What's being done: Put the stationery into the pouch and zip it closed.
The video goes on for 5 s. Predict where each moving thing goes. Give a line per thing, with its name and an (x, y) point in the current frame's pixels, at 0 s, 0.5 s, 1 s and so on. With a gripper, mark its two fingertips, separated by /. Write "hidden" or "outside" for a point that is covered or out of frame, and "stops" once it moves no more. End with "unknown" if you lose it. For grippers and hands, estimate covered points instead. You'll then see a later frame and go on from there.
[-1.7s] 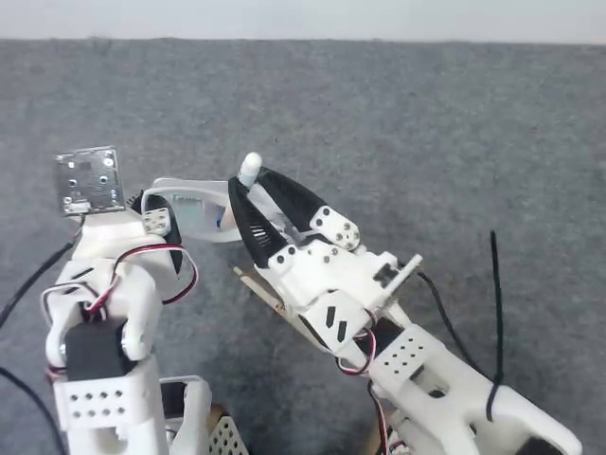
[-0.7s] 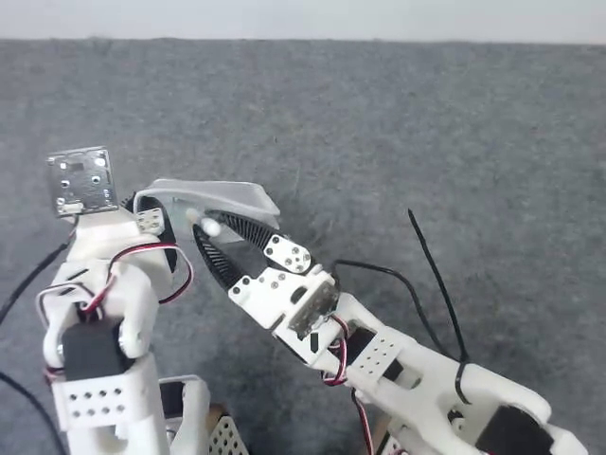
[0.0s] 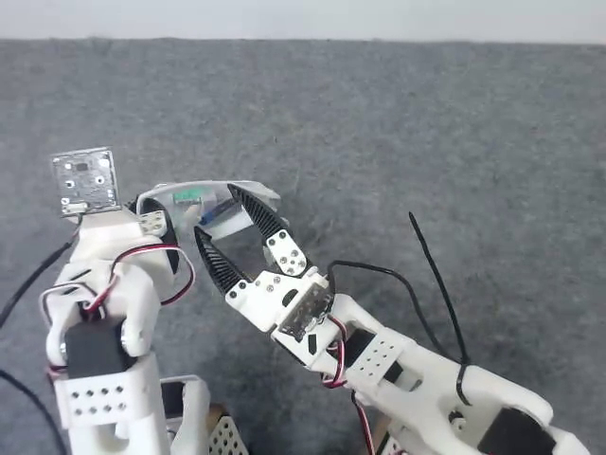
translucent zipper pouch: (207, 209) (178, 204) (148, 201) (117, 203) (92, 204) (92, 204) (92, 204) (92, 204) (96, 203) (119, 200) (140, 199)
pastel blue and pink pen: (192, 214) (159, 214) (133, 214) hidden hidden hidden hidden hidden hidden (102, 220) (118, 216)
beige pen: (278, 306) (278, 306) (278, 306) hidden hidden hidden hidden hidden (270, 291) (254, 265) (258, 245)
blue pen: (218, 210) (190, 210) (161, 211) (128, 216) (102, 221) (102, 221) (102, 221) (102, 221) (107, 219) (131, 211) (153, 207)
green and white glue stick: (189, 195) (167, 198) (143, 203) (109, 212) (82, 219) (82, 219) (82, 219) (82, 219) (86, 217) (106, 208) (127, 202)
left gripper: (137, 195)/(145, 198) (109, 200)/(116, 201) (80, 206)/(88, 204) (50, 215)/(58, 213) (26, 222)/(34, 219) (26, 223)/(34, 220) (26, 223)/(34, 220) (26, 223)/(34, 220) (31, 220)/(39, 218) (53, 209)/(61, 206) (73, 202)/(82, 199)
right gripper: (195, 226)/(228, 184) (197, 249)/(228, 204) (200, 270)/(229, 224) (207, 284)/(231, 241) (215, 299)/(237, 258) (228, 300)/(253, 269) (242, 291)/(256, 276) (245, 283)/(257, 272) (244, 274)/(256, 263) (235, 255)/(249, 243) (242, 230)/(259, 219)

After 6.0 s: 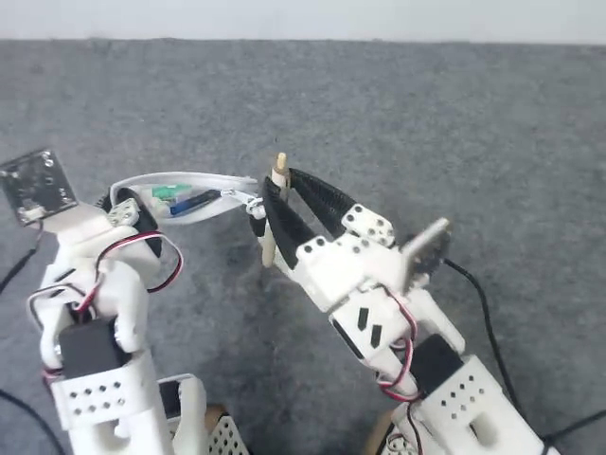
translucent zipper pouch: (184, 197) (200, 199) (214, 201) (219, 201) (219, 201) (219, 200) (220, 200) (216, 197) (213, 195) stops
pastel blue and pink pen: (156, 206) (169, 204) (184, 203) (190, 204) stops
beige pen: (275, 209) (272, 215) (283, 228) (288, 231) (274, 222) (254, 214) (234, 205) (221, 203) (218, 206) (225, 212) (229, 213)
blue pen: (193, 202) (203, 201) (213, 202) (217, 203) (216, 203) (215, 204) (214, 204) hidden hidden hidden (211, 200)
green and white glue stick: (169, 191) (176, 189) (187, 189) (193, 191) (193, 191) (193, 191) (193, 191) hidden hidden hidden hidden
left gripper: (113, 189)/(122, 189) (130, 185)/(139, 186) (146, 184)/(155, 187) (152, 184)/(162, 188) (153, 184)/(162, 188) (153, 184)/(163, 188) (153, 184)/(164, 188) (153, 185)/(163, 189) stops
right gripper: (265, 178)/(288, 169) (266, 192)/(293, 180) (285, 213)/(305, 199) (292, 217)/(308, 203) (273, 211)/(289, 197) (247, 207)/(262, 193) (221, 203)/(235, 189) (206, 205)/(218, 189) (204, 211)/(216, 191) (208, 217)/(225, 189) (213, 223)/(234, 189)

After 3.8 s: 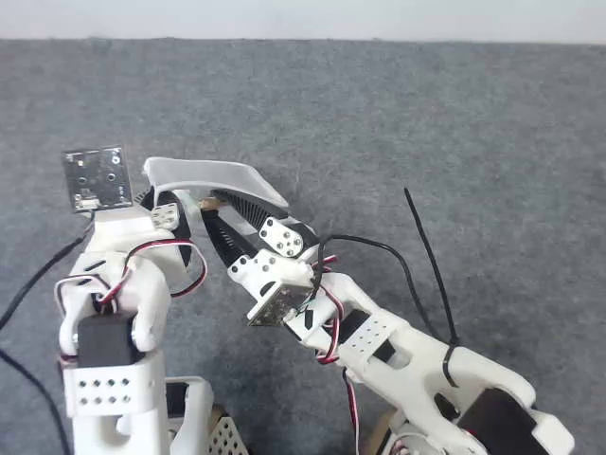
translucent zipper pouch: (213, 194) (212, 195) (211, 195) (212, 195) (208, 196) (168, 199) stops
pastel blue and pink pen: (188, 202) (189, 201) (189, 201) (190, 201) (187, 202) (152, 207) stops
beige pen: (215, 204) (222, 210) (229, 216) (225, 201) (221, 201) (190, 201) stops
blue pen: hidden hidden (210, 201) (212, 199) (208, 200) (178, 203) stops
left gripper: (152, 187)/(163, 191) (151, 187)/(161, 191) (149, 187)/(159, 191) (149, 186)/(159, 190) (140, 188)/(150, 191) (99, 199)/(108, 198) stops
right gripper: (202, 209)/(212, 191) (206, 215)/(222, 190) (211, 221)/(231, 188) (216, 227)/(239, 191) (214, 234)/(219, 227) (218, 238)/(223, 230) (226, 248)/(233, 240) (239, 246)/(257, 216) (241, 237)/(264, 209) (230, 227)/(252, 201) (225, 223)/(248, 197)

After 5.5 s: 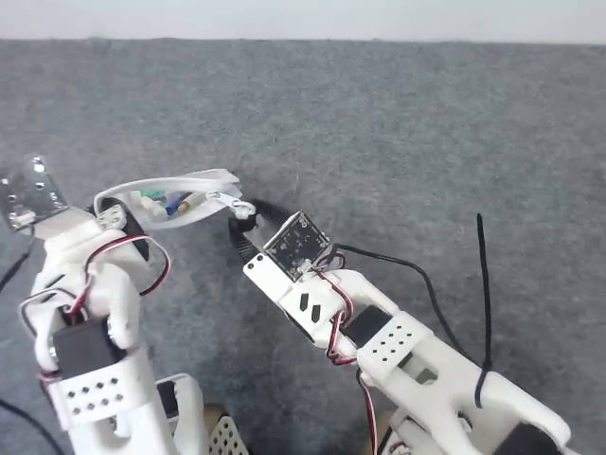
translucent zipper pouch: (168, 199) (169, 201) (182, 201) (202, 202) (223, 202) (244, 203) (283, 228) (302, 206) (320, 208) (321, 210) (319, 218)
pastel blue and pink pen: (151, 207) (151, 207) (163, 205) (186, 201) (211, 198) (236, 195) (286, 227) (309, 205) (319, 209) (321, 211) (319, 216)
beige pen: (190, 201) (190, 204) (196, 210) (208, 210) (220, 206) (232, 202) (248, 222) (265, 209) (277, 217) (278, 220) (281, 227)
blue pen: (177, 203) (176, 205) (185, 206) hidden hidden hidden (258, 214) (270, 197) hidden hidden hidden
green and white glue stick: (152, 193) (152, 193) hidden hidden hidden (254, 145) (294, 177) (294, 171) hidden hidden hidden
left gripper: (98, 199)/(107, 198) (98, 199)/(107, 198) (103, 198)/(134, 191) (121, 200)/(168, 192) (146, 203)/(196, 200) (171, 206)/(224, 208) (175, 207)/(229, 210) (158, 210)/(214, 209) (184, 225)/(248, 240) (229, 240)/(286, 276) (249, 245)/(296, 287)
right gripper: (229, 218)/(248, 200) (232, 222)/(247, 208) (235, 257)/(248, 242) (233, 283)/(245, 268) (231, 297)/(242, 282) (228, 311)/(238, 296) (231, 304)/(243, 289) (260, 262)/(281, 242) (286, 254)/(308, 235) (291, 258)/(313, 238) (290, 273)/(310, 253)

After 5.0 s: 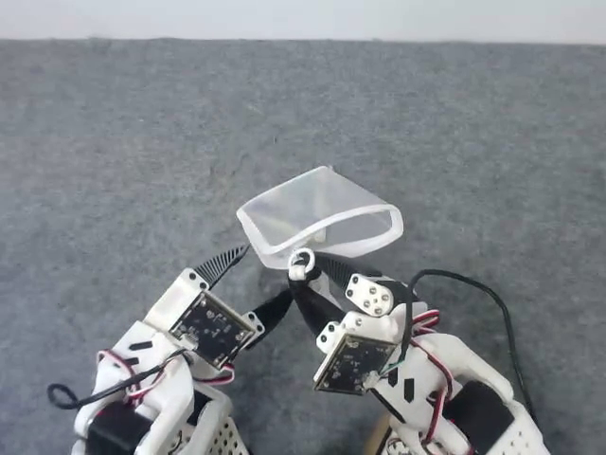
translucent zipper pouch: (319, 218) (316, 228) (314, 223) (306, 211) (305, 210) (304, 208) (302, 205) (301, 203) (301, 202) stops
pastel blue and pink pen: (319, 216) (319, 223) (315, 220) (308, 210) (306, 210) (305, 209) (304, 207) (303, 206) (303, 205) stops
left gripper: (249, 245)/(296, 287) (269, 249)/(292, 296) (274, 246)/(288, 279) (273, 242)/(282, 254) (275, 240)/(284, 249) (275, 239)/(285, 248) (276, 238)/(285, 247) (276, 238)/(285, 247) (277, 238)/(286, 247) (275, 236)/(284, 245) (274, 235)/(283, 243)
right gripper: (290, 273)/(310, 253) (281, 291)/(299, 270) (282, 292)/(301, 271) (285, 273)/(304, 252) (295, 243)/(316, 222) (304, 224)/(326, 204) (324, 193)/(345, 177) (340, 175)/(361, 160) (358, 151)/(379, 136) (369, 133)/(392, 117) (369, 128)/(394, 107)

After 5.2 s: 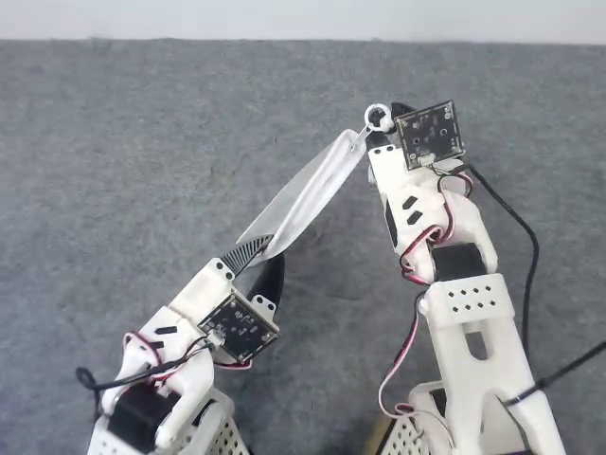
translucent zipper pouch: (303, 197) (352, 178) (355, 191) (329, 191) (267, 161) (242, 175) (216, 189) (201, 197) stops
pastel blue and pink pen: (304, 201) (336, 178) (340, 178) (318, 184) (258, 194) (243, 192) (229, 189) (221, 188) stops
beige pen: (282, 220) (331, 204) (344, 219) (319, 234) (261, 199) (241, 210) (221, 222) (208, 228) stops
blue pen: hidden (327, 190) (328, 207) (312, 220) hidden hidden hidden (218, 220) stops
green and white glue stick: hidden (295, 197) (304, 204) (297, 204) hidden hidden hidden (269, 203) stops
left gripper: (275, 234)/(283, 243) (266, 237)/(271, 240) (266, 237)/(270, 240) (223, 222)/(252, 228) (146, 209)/(201, 196) (141, 209)/(189, 197) (136, 210)/(177, 197) (136, 210)/(169, 198) (144, 208)/(166, 201) (152, 206)/(163, 204) (155, 205)/(162, 206)
right gripper: (368, 126)/(393, 103) (438, 114)/(469, 111) (423, 108)/(452, 102) (367, 118)/(393, 110) (282, 192)/(323, 158) (282, 193)/(323, 162) (282, 194)/(322, 166) (289, 191)/(324, 169) (308, 183)/(330, 169) (326, 176)/(337, 170) (346, 166)/(352, 163)

